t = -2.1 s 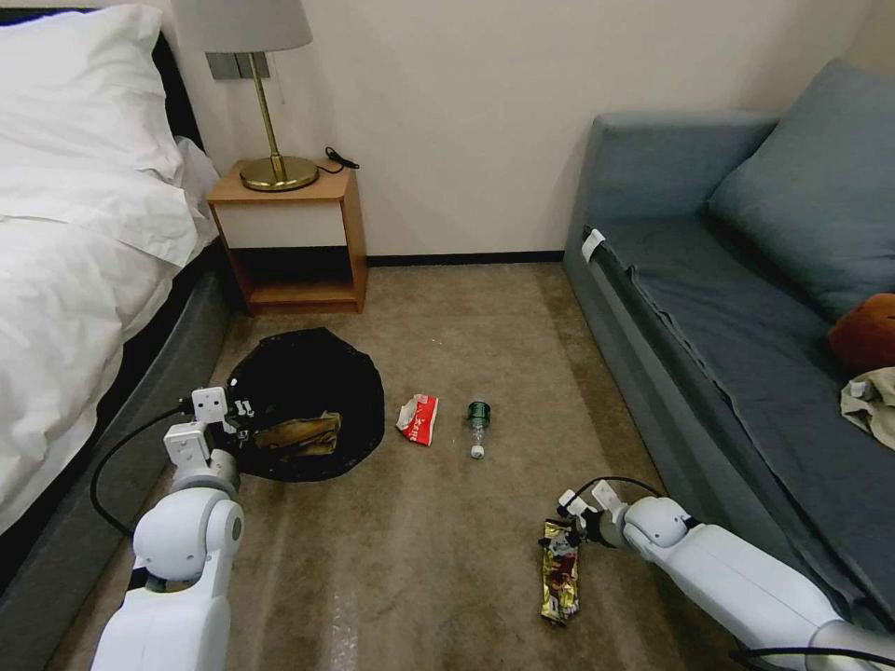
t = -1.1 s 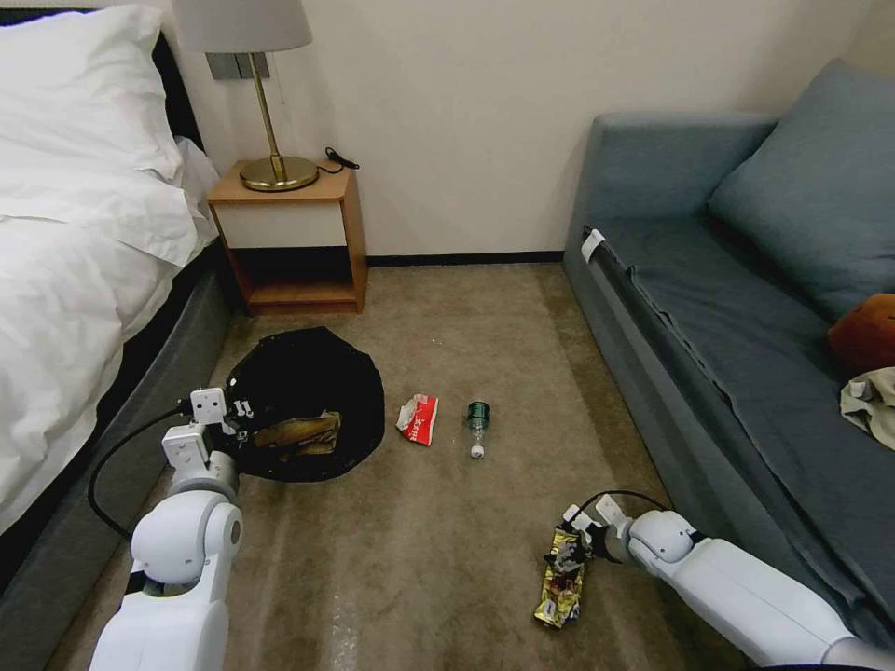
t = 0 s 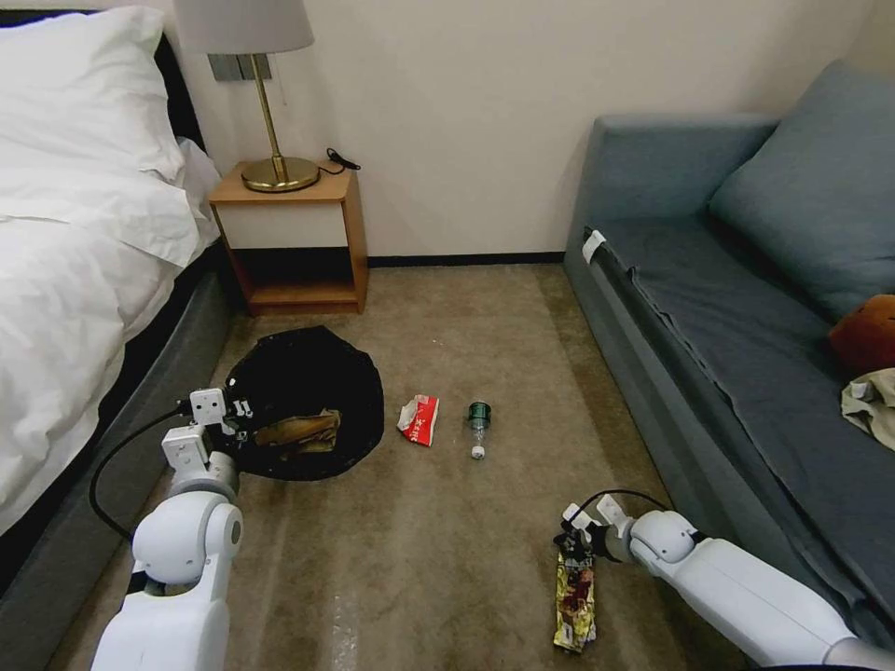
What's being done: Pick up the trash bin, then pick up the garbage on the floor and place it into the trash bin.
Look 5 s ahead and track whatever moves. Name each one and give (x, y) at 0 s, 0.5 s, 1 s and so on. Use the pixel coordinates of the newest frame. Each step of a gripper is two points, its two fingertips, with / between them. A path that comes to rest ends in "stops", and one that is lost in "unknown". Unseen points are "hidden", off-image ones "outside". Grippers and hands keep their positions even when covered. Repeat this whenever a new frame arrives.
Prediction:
gold snack wrapper: (575, 597) (575, 596) (571, 584) (571, 584) (571, 584) (571, 584) (574, 583) (575, 581) (580, 584) (568, 538) (543, 456)
robot's left gripper: (237, 390)/(239, 390) (241, 392)/(243, 392) (229, 390)/(231, 389) (233, 389)/(235, 389) (230, 383)/(232, 383) (226, 383)/(228, 383) (222, 381)/(224, 381) stops
robot's right gripper: (563, 545)/(563, 545) (561, 538)/(561, 538) (536, 505)/(534, 506) (556, 507)/(535, 519) (580, 528)/(543, 539) (583, 548)/(546, 559) (583, 552)/(546, 564) (583, 554)/(547, 566) (574, 557)/(558, 562) (567, 560)/(567, 560) (561, 476)/(561, 476)

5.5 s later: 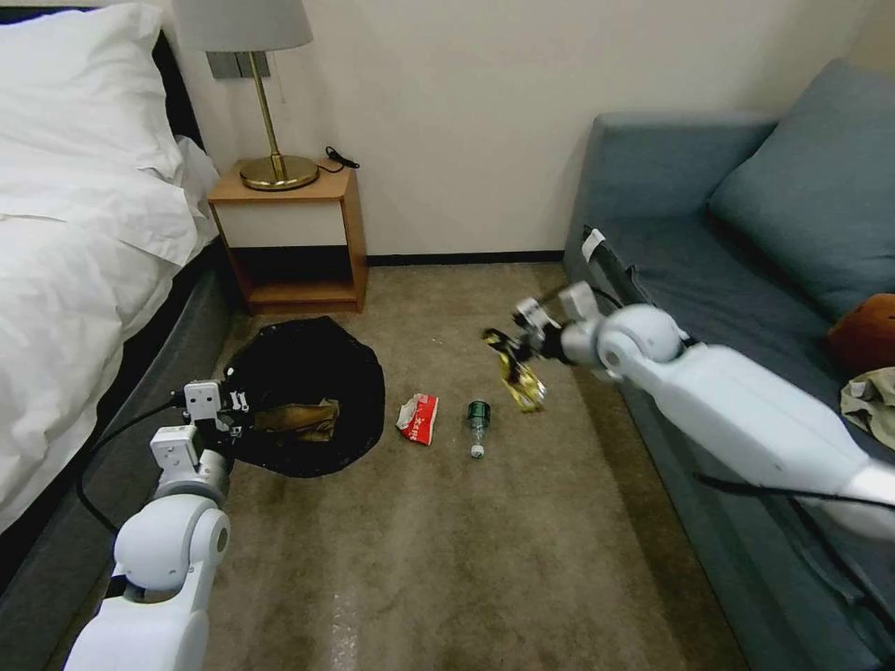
trash bin with black liner: (303, 398) (304, 396) (305, 393) (301, 393) (297, 393) (280, 394) (255, 397) (238, 401) stops
gold snack wrapper: (517, 373) (430, 367) (342, 361) (321, 372) (318, 389) (299, 407) (271, 426) (256, 429) stops
robot's left gripper: (235, 378)/(237, 378) (240, 373)/(242, 373) (239, 371)/(241, 371) (235, 371)/(237, 371) (231, 372)/(232, 372) (211, 375)/(213, 375) (181, 383)/(183, 383) (163, 390)/(165, 390) stops
robot's right gripper: (495, 343)/(495, 343) (338, 281)/(338, 281) (297, 323)/(296, 323) (301, 349)/(301, 349) (308, 349)/(292, 363) (309, 340)/(271, 375) (362, 286)/(316, 311) (506, 303)/(462, 312) (546, 370)/(504, 375) (548, 387)/(508, 391) (543, 391)/(502, 396)

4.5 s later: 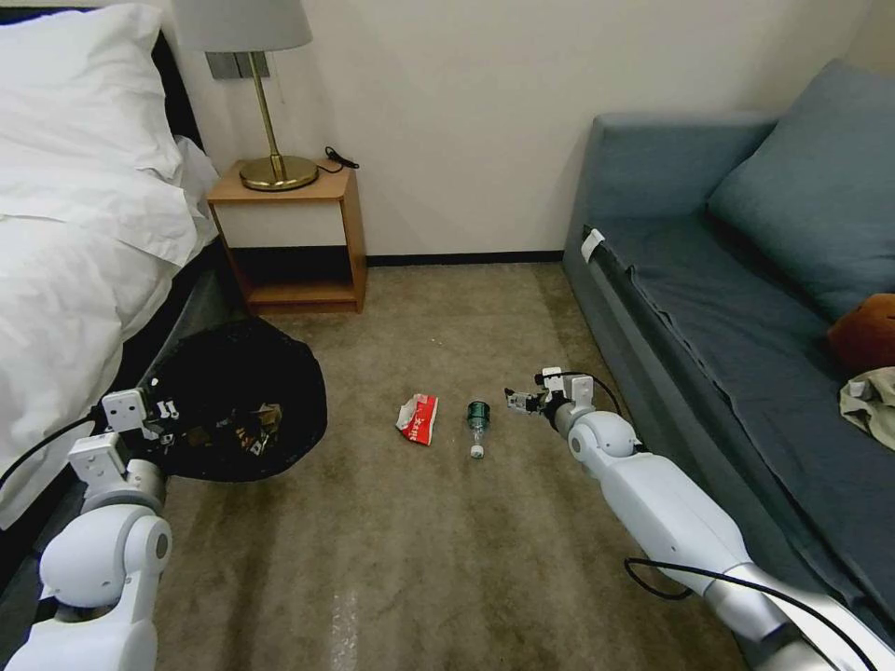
trash bin with black liner: (235, 401) (233, 403) (231, 404) (231, 404) (231, 404) (231, 404) (231, 405) (231, 405) (232, 405) (236, 414) (242, 436)
gold snack wrapper: (253, 431) (251, 432) (249, 433) (249, 433) (249, 433) (249, 434) (249, 434) (249, 435) (250, 435) (253, 445) (256, 466)
plastic bottle with green label: (478, 426) (478, 426) (478, 426) (478, 431) (479, 442) (485, 457) (494, 474) (501, 491) (506, 518) (511, 542) (512, 551)
crumpled red and white packet: (418, 419) (418, 419) (418, 419) (417, 424) (417, 434) (421, 448) (428, 463) (432, 481) (433, 507) (434, 528) (435, 537)
robot's left gripper: (161, 390)/(164, 389) (160, 392)/(162, 392) (155, 392)/(157, 392) (154, 393)/(156, 393) (155, 393)/(157, 393) (154, 395)/(156, 394) (154, 395)/(156, 395) (154, 394)/(156, 393) (155, 393)/(157, 393) (162, 397)/(164, 397) (163, 420)/(165, 419)
robot's right gripper: (548, 387)/(508, 391) (543, 391)/(502, 396) (540, 394)/(499, 399) (538, 397)/(497, 402) (538, 399)/(498, 405) (536, 402)/(496, 408) (535, 404)/(495, 410) (535, 406)/(496, 412) (536, 409)/(496, 414) (539, 411)/(499, 417) (561, 410)/(521, 418)

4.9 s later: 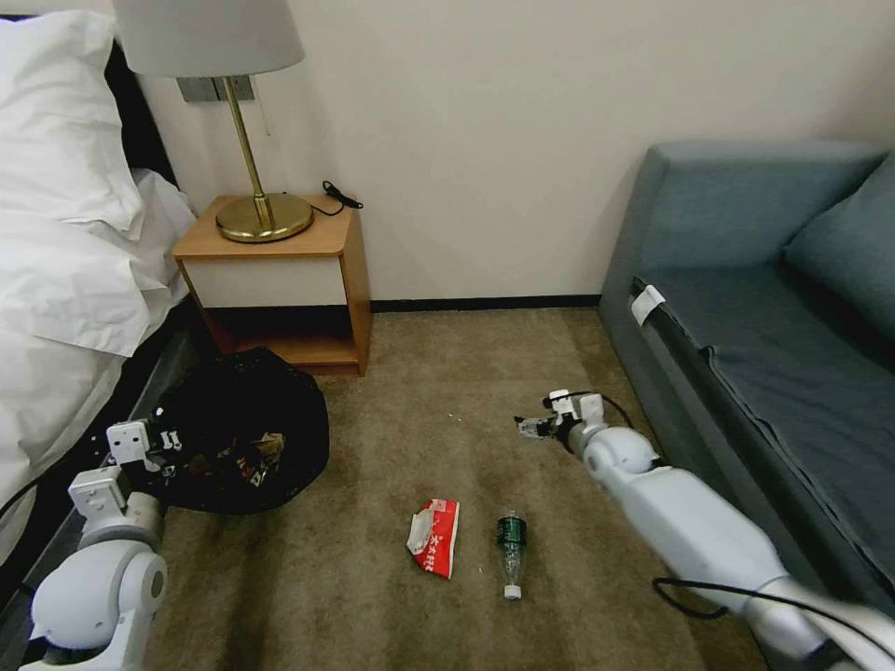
trash bin with black liner: (240, 433) (248, 449) (257, 442) (259, 441) (261, 441) (263, 440) (264, 440) (271, 438) (279, 436) (283, 437) (287, 435)
gold snack wrapper: (255, 463) (264, 481) (273, 474) (274, 472) (276, 471) (278, 470) (280, 470) (286, 468) (293, 466) (297, 465) (301, 463)
plastic bottle with green label: (512, 551) (512, 551) (512, 551) (512, 551) (512, 551) (514, 551) (519, 551) (492, 478) (438, 376) (359, 344) (315, 370)
robot's left gripper: (165, 419)/(168, 418) (172, 433)/(174, 432) (185, 428)/(187, 428) (192, 423)/(194, 423) (191, 427)/(193, 426) (191, 427)/(193, 427) (194, 429)/(196, 428) (195, 427)/(197, 426) (210, 424)/(212, 423) (215, 424)/(217, 424) (218, 420)/(220, 420)
robot's right gripper: (559, 411)/(518, 419) (536, 420)/(493, 426) (519, 486)/(474, 491) (530, 509)/(485, 514) (534, 526)/(490, 532) (530, 536)/(492, 542) (521, 539)/(506, 542) (508, 476)/(500, 477) (423, 352)/(415, 356) (344, 323)/(335, 329) (301, 355)/(291, 361)

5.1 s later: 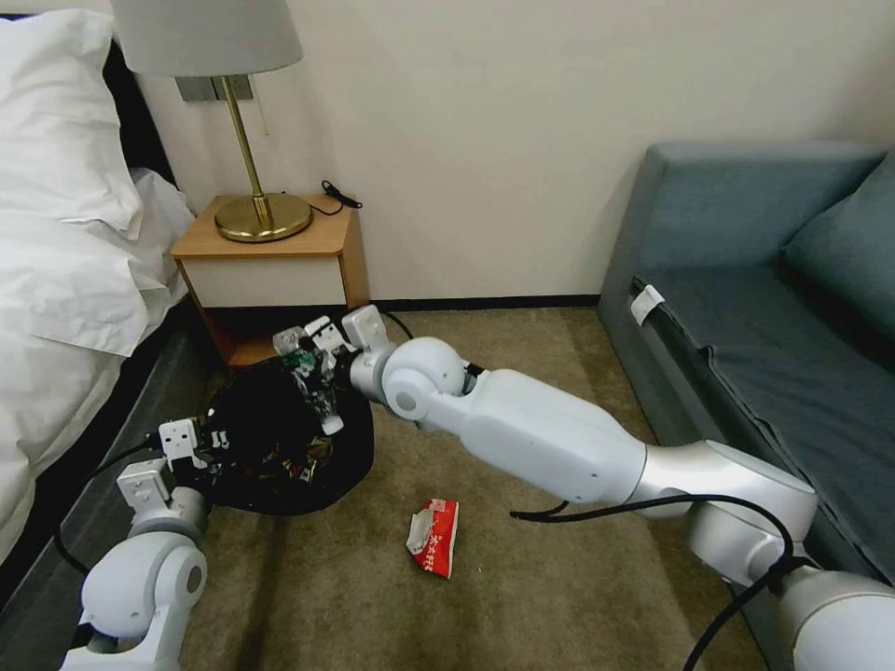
trash bin with black liner: (288, 435) (288, 436) (288, 436) (284, 435) (281, 434) (279, 427) (277, 419) (282, 414) (292, 411) stops
gold snack wrapper: (302, 463) (300, 465) (290, 471) (284, 473) (281, 470) (280, 463) (279, 455) (284, 450) (294, 447) stops
plastic bottle with green label: (308, 377) (316, 408) (321, 451) (318, 459) (316, 456) (314, 449) (313, 441) (318, 436) (327, 433) stops
robot's left gripper: (219, 421)/(220, 420) (218, 422)/(220, 421) (218, 422)/(220, 422) (214, 422)/(216, 422) (212, 421)/(214, 420) (204, 412)/(206, 412) (197, 404)/(199, 404) (209, 398)/(211, 397) (219, 396)/(221, 396) stops
robot's right gripper: (302, 364)/(292, 370) (320, 384)/(292, 403) (322, 362)/(271, 394) (357, 292)/(306, 313) (436, 306)/(392, 318) (453, 405)/(411, 419) (438, 491)/(394, 509) (438, 520)/(395, 539) (445, 535)/(403, 555) (456, 539)/(414, 557) (446, 541)/(419, 554)

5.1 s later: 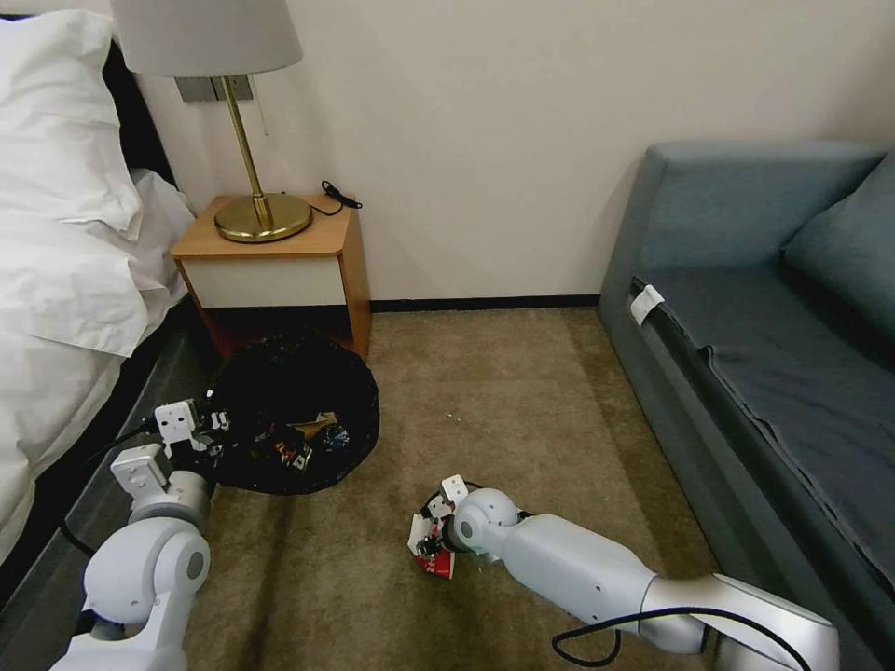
trash bin with black liner: (294, 415) (292, 415) (289, 417) (287, 417) (291, 415) (294, 418) (295, 417) (300, 420) (308, 426) (310, 442) (308, 458)
gold snack wrapper: (295, 452) (294, 452) (291, 453) (289, 453) (293, 452) (295, 454) (296, 453) (302, 456) (316, 461) (323, 465) hidden
plastic bottle with green label: (329, 438) (327, 438) (324, 439) (323, 439) (326, 438) (329, 441) (330, 440) (335, 441) (347, 444) (352, 447) hidden
crumpled red and white packet: (435, 540) (435, 524) (435, 516) (466, 428) (445, 310) (360, 293) (314, 355) (314, 392) (333, 418) (335, 444) (330, 464)
robot's left gripper: (219, 401)/(221, 400) (217, 402)/(219, 401) (215, 403)/(217, 402) (214, 403)/(216, 403) (218, 401)/(220, 400) (222, 403)/(224, 403) (223, 402)/(224, 402) (223, 408)/(225, 407) (238, 420)/(240, 420) (246, 441)/(247, 440) (243, 473)/(256, 462)
robot's right gripper: (444, 541)/(421, 552) (433, 541)/(432, 541) (433, 535)/(433, 535) (470, 416)/(469, 416) (463, 304)/(462, 304) (319, 323)/(319, 324) (305, 396)/(305, 396) (320, 407)/(291, 421) (363, 318)/(311, 330) (376, 323)/(326, 331) (366, 337)/(315, 348)

